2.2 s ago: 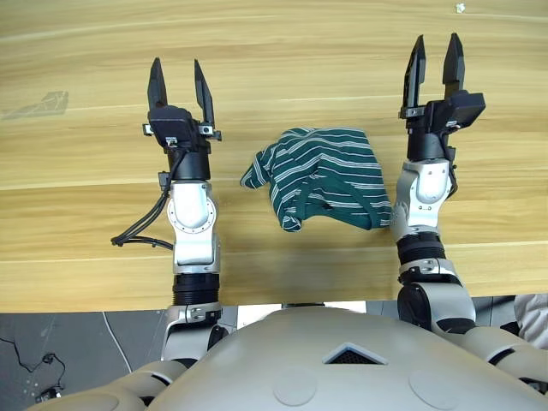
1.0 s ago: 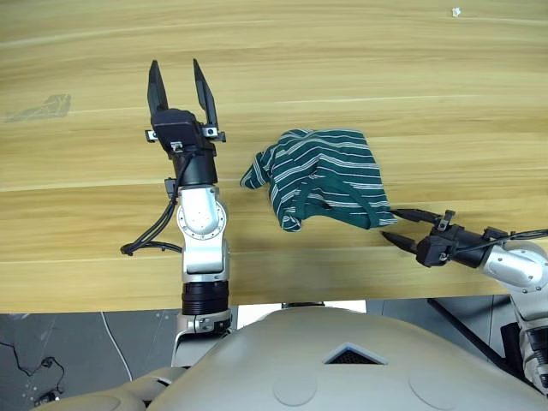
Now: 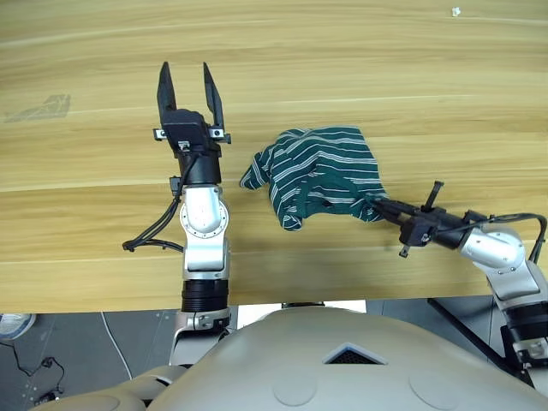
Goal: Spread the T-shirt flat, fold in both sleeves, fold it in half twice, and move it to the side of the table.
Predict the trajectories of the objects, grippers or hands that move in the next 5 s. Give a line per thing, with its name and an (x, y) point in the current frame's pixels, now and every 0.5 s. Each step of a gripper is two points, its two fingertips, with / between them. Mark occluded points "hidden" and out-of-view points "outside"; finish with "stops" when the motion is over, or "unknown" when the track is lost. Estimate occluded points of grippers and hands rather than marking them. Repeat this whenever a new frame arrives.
green striped T-shirt: (320, 176) (319, 169) (315, 166) (313, 161) (310, 138) (307, 114) (308, 130) (314, 155) hidden hidden (300, 101)
left gripper: (166, 62)/(205, 62) (234, 139)/(262, 159) (280, 191)/(299, 214) (289, 184)/(307, 202) (272, 130)/(283, 144) (255, 76)/(259, 85) (254, 100)/(253, 106) (261, 118)/(260, 125) outside outside (235, 163)/(235, 169)
right gripper: (368, 203)/(370, 199) (367, 136)/(370, 132) (357, 128)/(360, 123) (353, 123)/(356, 117) (365, 84)/(368, 78) (377, 46)/(379, 40) (385, 86)/(386, 79) (377, 121)/(377, 114) outside outside (375, 119)/(375, 112)

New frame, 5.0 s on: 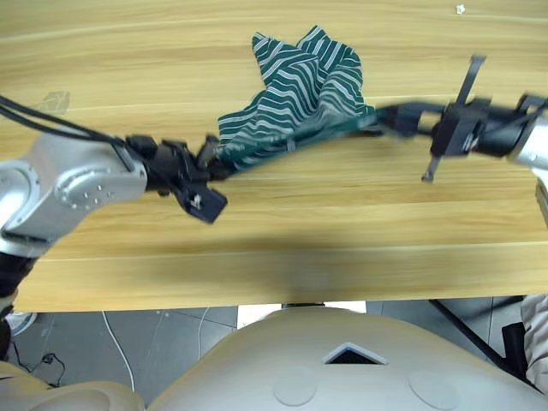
green striped T-shirt: (300, 101) (305, 149) (308, 178) (309, 177) (310, 175) (311, 174) (309, 175) (313, 168) (314, 167) (315, 166) (318, 165)
left gripper: (235, 163)/(235, 169) (237, 220)/(228, 240) (239, 200)/(230, 239) (248, 90)/(248, 147) (250, 55)/(253, 111) (238, 63)/(245, 116) (239, 65)/(245, 118) (229, 63)/(239, 116) (196, 55)/(225, 107) (176, 66)/(217, 115) (208, 155)/(235, 195)
right gripper: (375, 119)/(375, 112) (372, 221)/(369, 207) (365, 247)/(363, 228) (351, 160)/(354, 140) (351, 108)/(355, 90) (356, 128)/(359, 112) (353, 152)/(354, 136) (368, 112)/(372, 94) (360, 104)/(365, 86) (352, 99)/(358, 81) (348, 108)/(355, 89)

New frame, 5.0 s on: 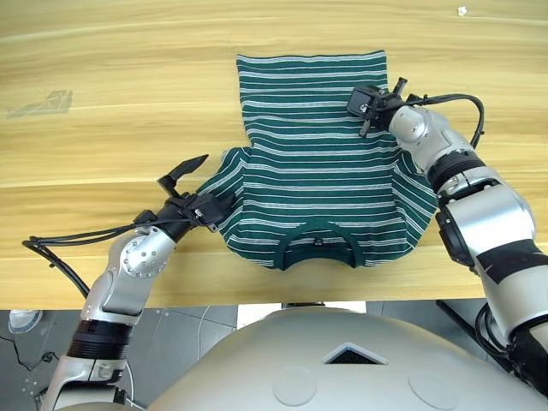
left gripper: (208, 155)/(235, 195) (200, 166)/(225, 205) (190, 156)/(220, 197) (149, 119)/(200, 161) (161, 167)/(206, 167) (184, 192)/(209, 180) (195, 193)/(203, 188) (202, 184)/(206, 181) (230, 185)/(234, 184) (278, 200)/(287, 203) (235, 165)/(253, 171)
right gripper: (348, 108)/(355, 89) (359, 110)/(366, 90) (366, 67)/(377, 49) (395, 27)/(411, 12) (460, 4)/(491, 2) (477, 0)/(511, 0) (477, 0)/(509, 0) (467, 0)/(496, 0) (459, 2)/(485, 0) (455, 9)/(479, 2) (448, 69)/(466, 61)

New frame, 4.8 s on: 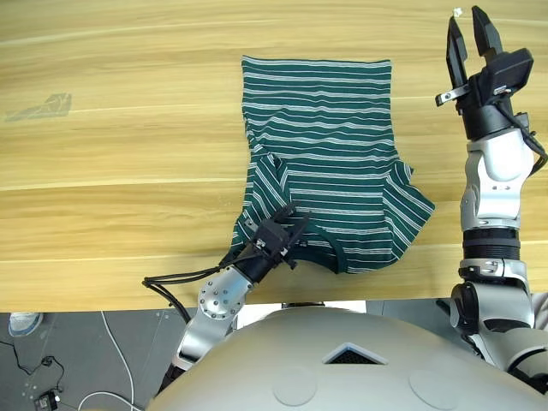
left gripper: (295, 204)/(311, 213) (144, 107)/(167, 109) (138, 115)/(160, 115) (131, 123)/(152, 121) (141, 126)/(161, 125) (155, 129)/(175, 129) (169, 132)/(188, 132) (195, 159)/(206, 165) (223, 191)/(225, 206) (246, 218)/(241, 239) (239, 231)/(235, 245)
right gripper: (452, 15)/(474, 6) (442, 150)/(453, 145) (433, 177)/(441, 173) (424, 205)/(428, 201) (400, 210)/(405, 204) (373, 210)/(379, 200) (346, 210)/(353, 197) (353, 225)/(357, 211) (367, 244)/(368, 230) (378, 258)/(376, 244) (385, 258)/(384, 247)

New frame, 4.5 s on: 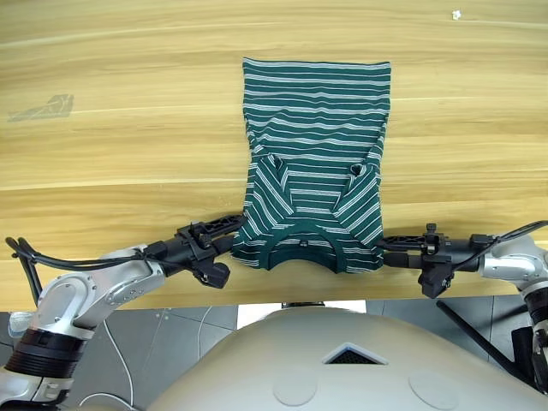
green striped T-shirt: (313, 164) (312, 170) (311, 176) (308, 198) (303, 186) (300, 145) (299, 136) (300, 135) (307, 130) (317, 170) (321, 198)
left gripper: (246, 218)/(241, 239) (239, 231)/(235, 245) (232, 243)/(230, 251) (223, 268)/(222, 273) (206, 206)/(206, 213) (214, 98)/(215, 104) (208, 74)/(212, 80) (150, 36)/(166, 37) (168, 26)/(186, 30) (158, 64)/(177, 70) (188, 98)/(206, 103)
right gripper: (378, 258)/(376, 244) (385, 258)/(384, 247) (393, 258)/(392, 250) (406, 262)/(404, 255) (409, 205)/(408, 197) (388, 105)/(389, 98) (376, 89)/(380, 78) (356, 98)/(372, 66) (352, 112)/(360, 74) (372, 188)/(371, 152) (348, 261)/(341, 225)

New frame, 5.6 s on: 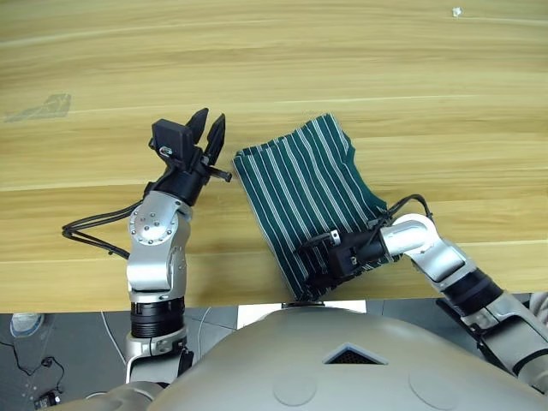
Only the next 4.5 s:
green striped T-shirt: (310, 205) (297, 183) (296, 183) (296, 183) (296, 183) (297, 184) (298, 187) (297, 195) (302, 223) (302, 213)
left gripper: (207, 108)/(223, 113) (213, 104)/(230, 109) (220, 104)/(235, 110) (229, 166)/(237, 176) (239, 228)/(239, 243) (247, 236)/(246, 248) (252, 247)/(249, 253) (247, 256)/(245, 261) (236, 267)/(235, 273) (230, 223)/(230, 228)
right gripper: (306, 283)/(295, 252) (259, 249)/(253, 215) (253, 207)/(252, 162) (310, 228)/(308, 193) (368, 248)/(364, 225) (358, 248)/(354, 229) (353, 246)/(350, 241) (363, 241)/(360, 236) (385, 246)/(384, 239) (373, 213)/(372, 207)

